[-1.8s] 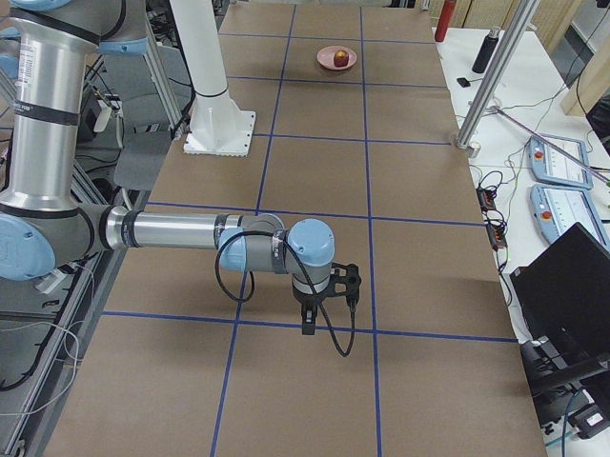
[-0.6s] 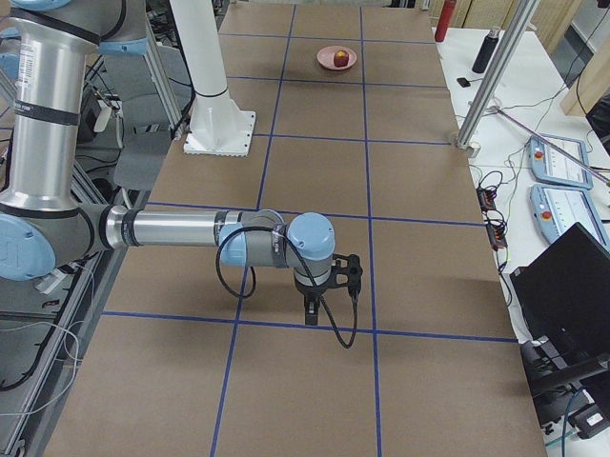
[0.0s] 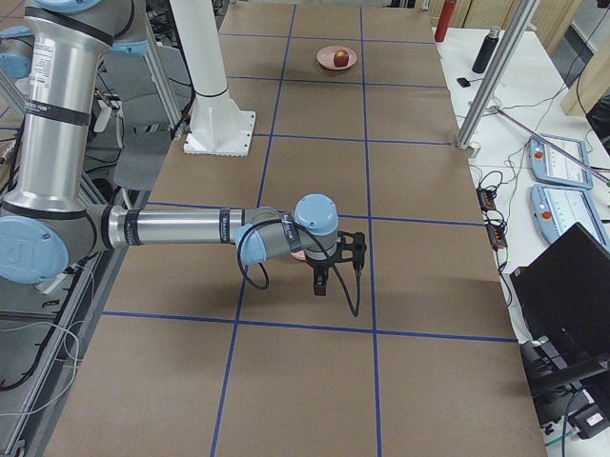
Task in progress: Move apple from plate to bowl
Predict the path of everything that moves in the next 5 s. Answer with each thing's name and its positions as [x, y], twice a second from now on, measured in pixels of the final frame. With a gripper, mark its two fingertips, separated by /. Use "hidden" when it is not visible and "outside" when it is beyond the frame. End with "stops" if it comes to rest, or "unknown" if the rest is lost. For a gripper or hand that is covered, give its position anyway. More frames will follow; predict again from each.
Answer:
pink bowl: [305, 248] [305, 248] [306, 247] [315, 230] [325, 214] [335, 197] [335, 171] [336, 145] [336, 125] [332, 126] [329, 127]
robot's right gripper: [324, 259]/[322, 290] [319, 237]/[317, 264] [308, 245]/[308, 271] [305, 254]/[305, 272] [307, 246]/[307, 247] [332, 209]/[332, 210] [347, 165]/[347, 166] [336, 140]/[336, 141] [328, 135]/[328, 135] [325, 135]/[324, 137] [329, 133]/[326, 140]

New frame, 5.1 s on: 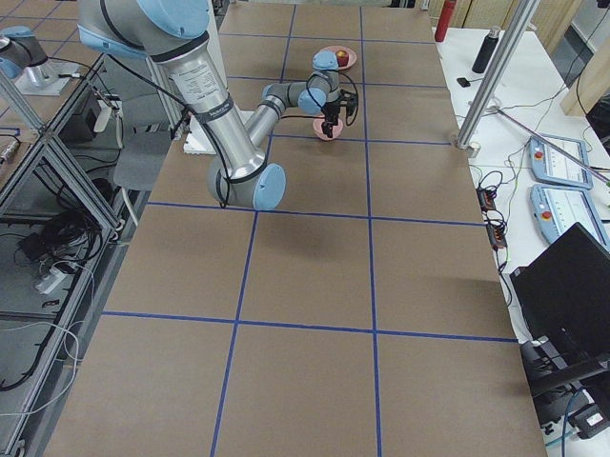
robot's left gripper: outside outside [354, 10]/[350, 17] [355, 29]/[351, 37] [353, 44]/[348, 53] [349, 50]/[345, 59] [349, 51]/[344, 61] [349, 53]/[344, 63] [348, 54]/[344, 64] stops
robot's right gripper: [335, 129]/[331, 138] [359, 126]/[353, 145] [371, 163]/[372, 184] [360, 226]/[368, 252] [328, 279]/[339, 310] [324, 286]/[334, 318] stops

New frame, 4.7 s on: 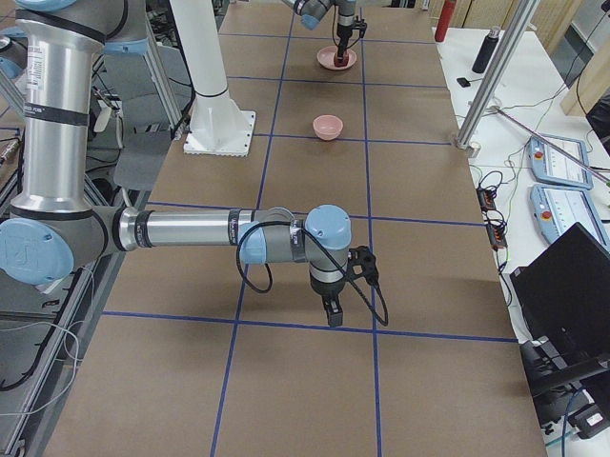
red and yellow apple: [341, 59] [340, 56] [338, 54] [336, 57] [331, 85] [328, 110] [327, 120] [327, 124] stops
robot's left gripper: [346, 56]/[342, 65] [347, 59]/[343, 68] [343, 58]/[340, 65] [342, 55]/[340, 63] [333, 84]/[334, 93] [332, 109]/[334, 119] [331, 121]/[332, 131] [331, 122]/[331, 133] [332, 120]/[332, 132] [335, 106]/[335, 117] [343, 65]/[339, 75]

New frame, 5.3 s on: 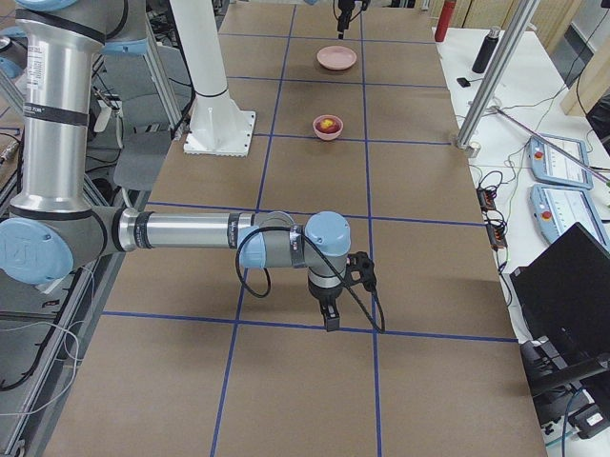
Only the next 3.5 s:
robot's left gripper: [347, 37]/[342, 46] [352, 0]/[348, 9] outside stops
robot's right gripper: [321, 294]/[329, 326] [317, 303]/[321, 337] [315, 308]/[317, 343] stops

